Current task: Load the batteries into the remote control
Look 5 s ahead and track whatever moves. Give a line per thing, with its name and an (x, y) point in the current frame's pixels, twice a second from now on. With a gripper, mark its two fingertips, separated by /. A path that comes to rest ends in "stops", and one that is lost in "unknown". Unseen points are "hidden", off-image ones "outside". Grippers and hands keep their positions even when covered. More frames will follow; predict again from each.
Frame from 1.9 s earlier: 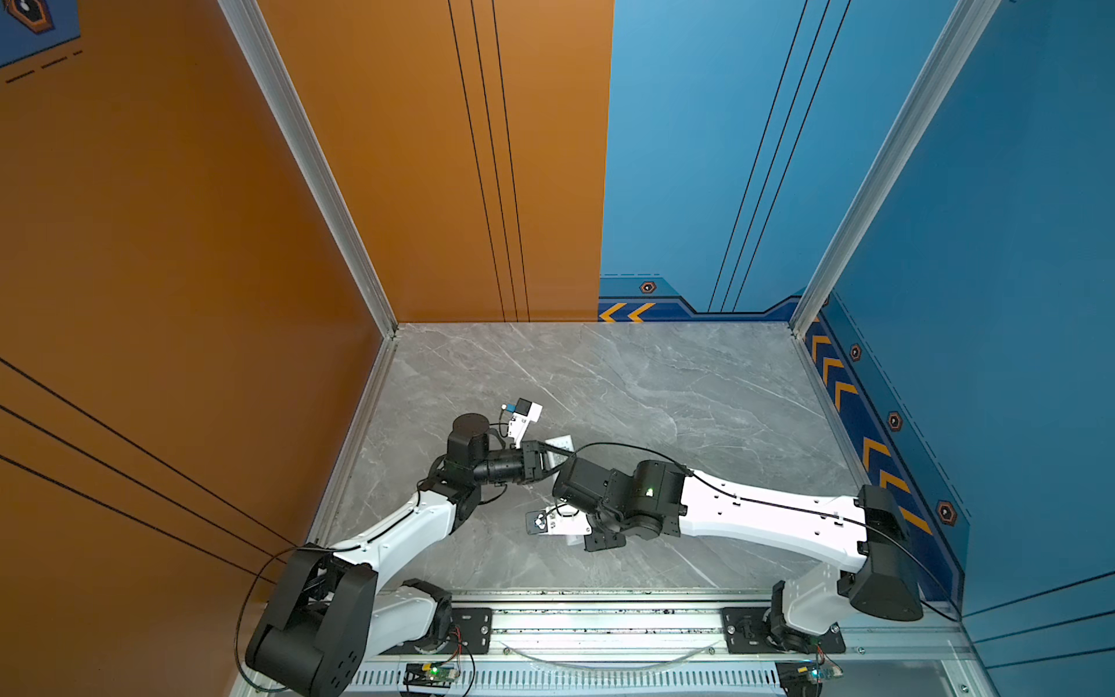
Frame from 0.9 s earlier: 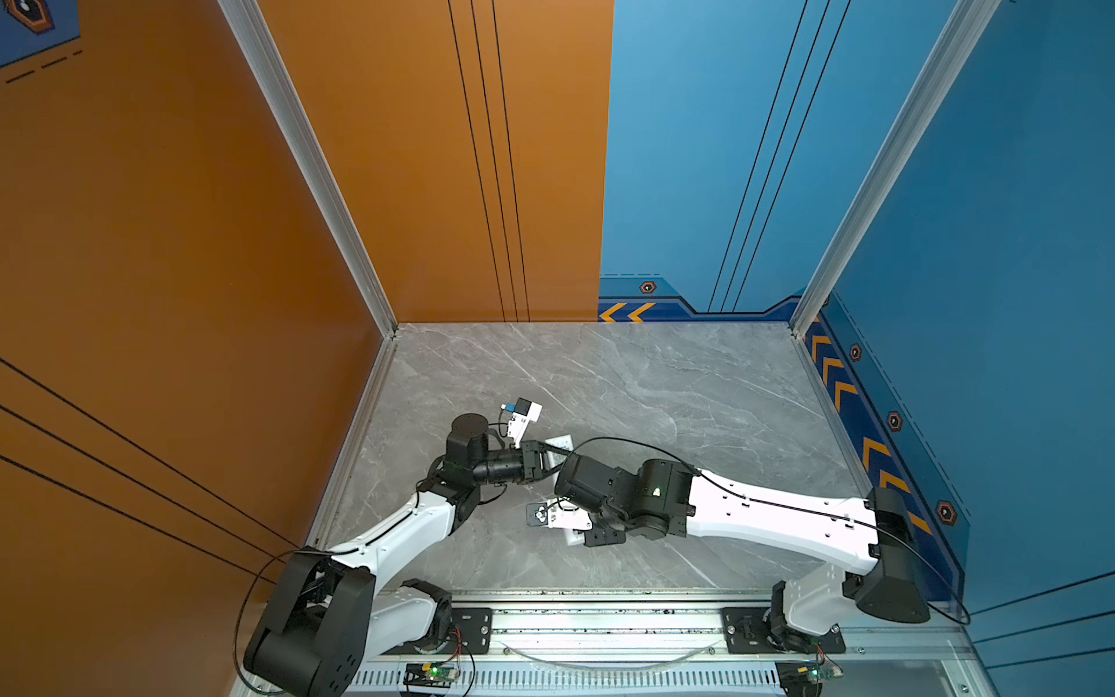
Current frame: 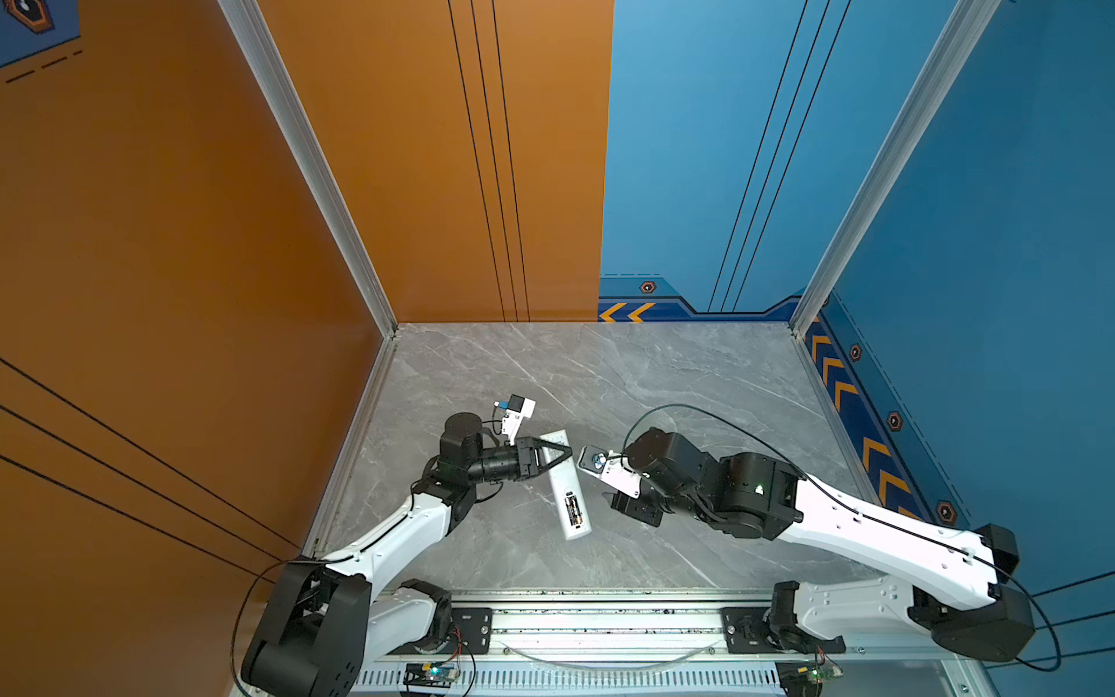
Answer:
robot's right gripper: (607, 491)/(617, 460) (640, 455)/(666, 429) (670, 447)/(702, 432) (667, 459)/(702, 446) (663, 468)/(696, 456) (664, 470)/(694, 460) (668, 472)/(692, 464) (671, 473)/(690, 467) stops

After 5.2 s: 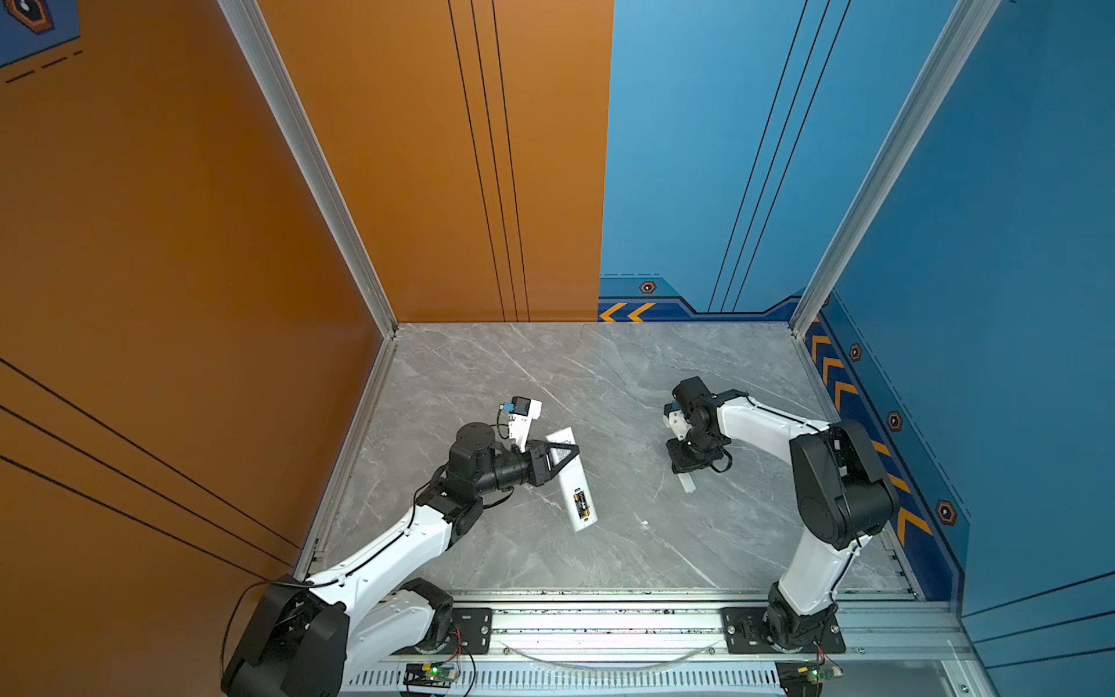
white remote control: (573, 479) (572, 478) (571, 475) (568, 474) (567, 472) (564, 470) (562, 467) (559, 467) stops
white battery cover: (686, 477) (683, 475) (678, 471) (669, 465) (644, 463) (622, 469) (600, 475) (584, 482) (573, 486) stops
robot's left gripper: (574, 449)/(578, 450) (573, 449)/(578, 450) (571, 446)/(575, 447) (568, 444)/(572, 445) (566, 443)/(571, 443) (562, 439)/(566, 439) (558, 438)/(563, 438) (554, 438)/(558, 438) stops
robot's right gripper: (677, 470)/(685, 467) (676, 469)/(683, 467) (672, 461)/(679, 459) (663, 453)/(670, 450) (636, 452)/(643, 448) (616, 460)/(622, 455) (597, 465)/(604, 459) (583, 474)/(590, 468) (573, 478)/(580, 473) (567, 479)/(574, 474) (564, 479)/(570, 474)

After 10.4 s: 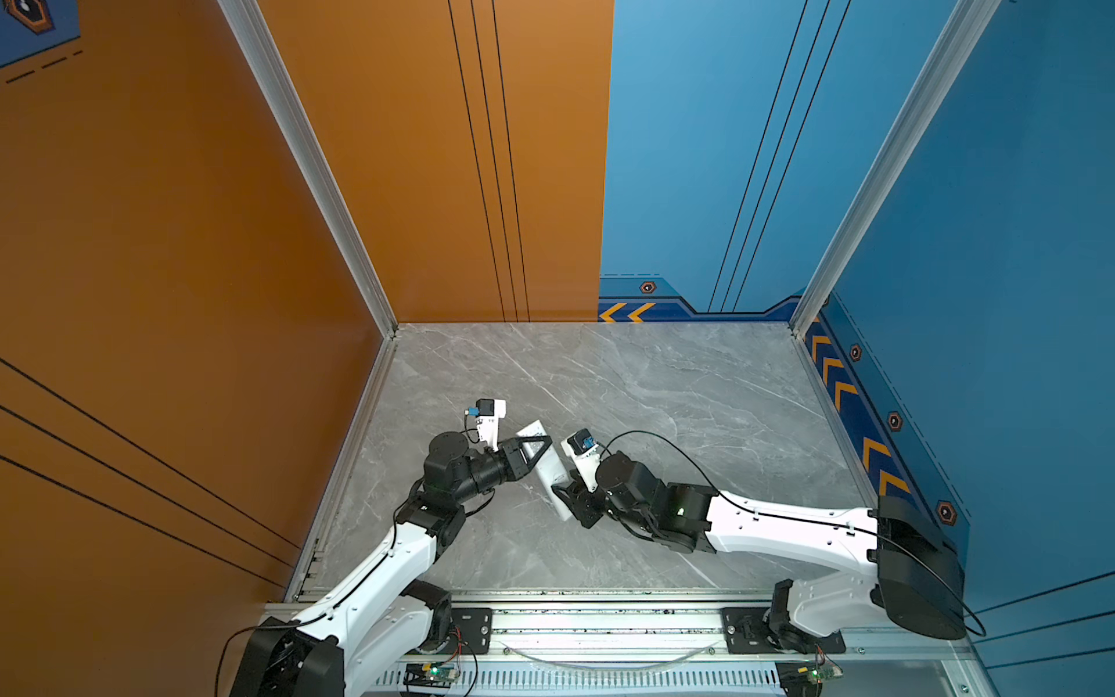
white remote control: (549, 469) (553, 472) (557, 476) (563, 484) stops
white battery cover: (561, 493) (564, 497) (568, 500) (571, 511) stops
robot's left gripper: (546, 441)/(550, 440) (547, 442)/(551, 441) (559, 444)/(562, 444) (568, 452)/(570, 453) stops
robot's right gripper: (555, 487)/(571, 474) (557, 495)/(579, 473) (587, 495)/(601, 469) (595, 514)/(604, 487) (588, 519)/(591, 493) (583, 515)/(582, 494) (576, 514)/(575, 494) (574, 514)/(573, 499) (573, 513)/(572, 501) stops

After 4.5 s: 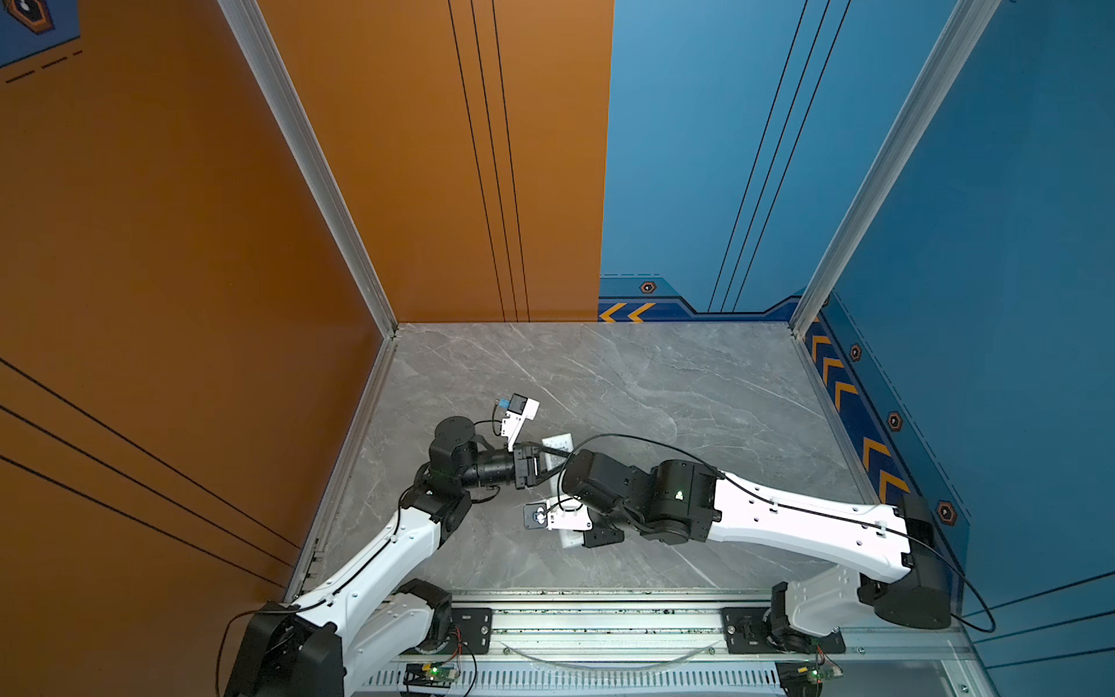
white remote control: (566, 490) (566, 488) (564, 484) (559, 479) (553, 470) (547, 464) stops
white battery cover: (573, 519) (571, 518) (571, 514) (568, 507) (563, 497) (559, 488) stops
robot's left gripper: (573, 458)/(575, 459) (573, 457)/(575, 458) (570, 453)/(573, 454) (563, 448)/(565, 448) (550, 439)/(554, 437) (545, 434)/(548, 433) (539, 431)/(543, 428) stops
robot's right gripper: (570, 512)/(569, 500) (570, 506)/(569, 497) (568, 503)/(568, 491) (582, 485)/(586, 464) (600, 460)/(627, 424) (597, 465)/(630, 430) (584, 474)/(618, 441) (569, 481)/(601, 450) (553, 487)/(584, 458) (543, 492)/(571, 466) (545, 492)/(564, 474)

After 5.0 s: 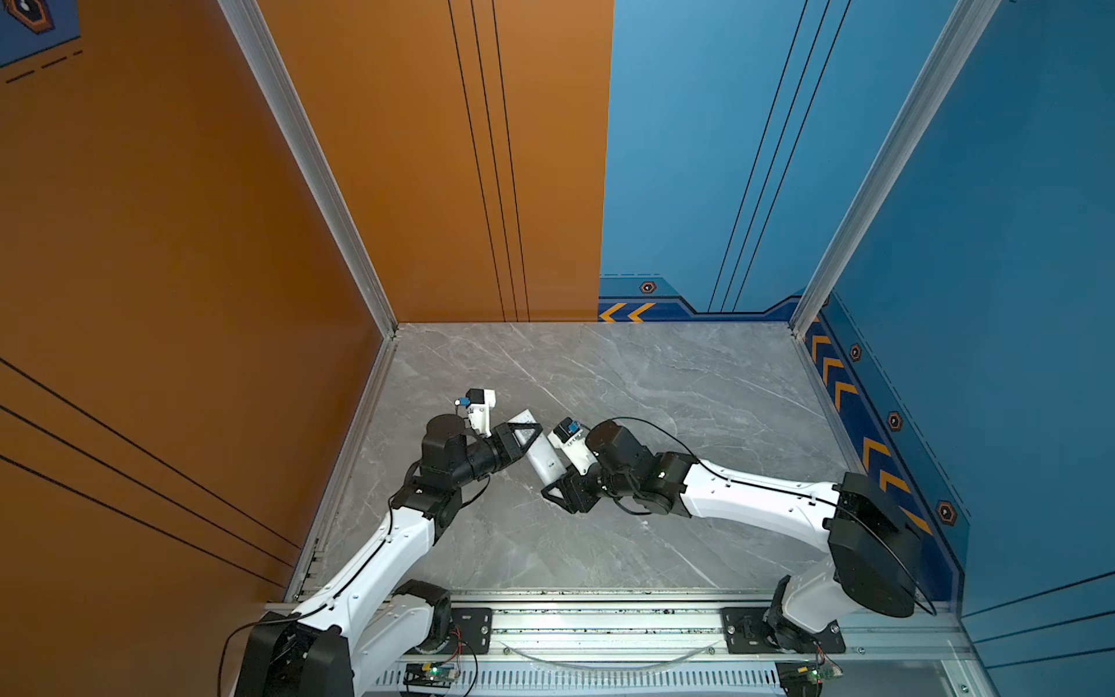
white remote control: (544, 458) (544, 458) (553, 452) (563, 446) (576, 442) (586, 441) stops
white battery cover: (556, 481) (556, 481) (565, 475) (575, 469) (588, 466) (598, 469) hidden hidden hidden hidden hidden
robot's left gripper: (536, 431)/(540, 428) (535, 430)/(539, 427) (528, 434)/(547, 421) (535, 427)/(554, 423) (548, 427)/(565, 436) (560, 423)/(571, 449) (577, 422)/(585, 454) (594, 424)/(601, 455) (601, 430)/(605, 450) (602, 431)/(605, 450) (593, 423)/(601, 440)
robot's right gripper: (545, 492)/(564, 474) (547, 490)/(561, 477) (557, 486)/(570, 474) (567, 485)/(580, 473) (581, 479)/(590, 467) (589, 482)/(590, 468) (594, 487)/(589, 472) (596, 488)/(589, 472) (597, 486)/(590, 470) (597, 487)/(590, 470) (608, 488)/(607, 454)

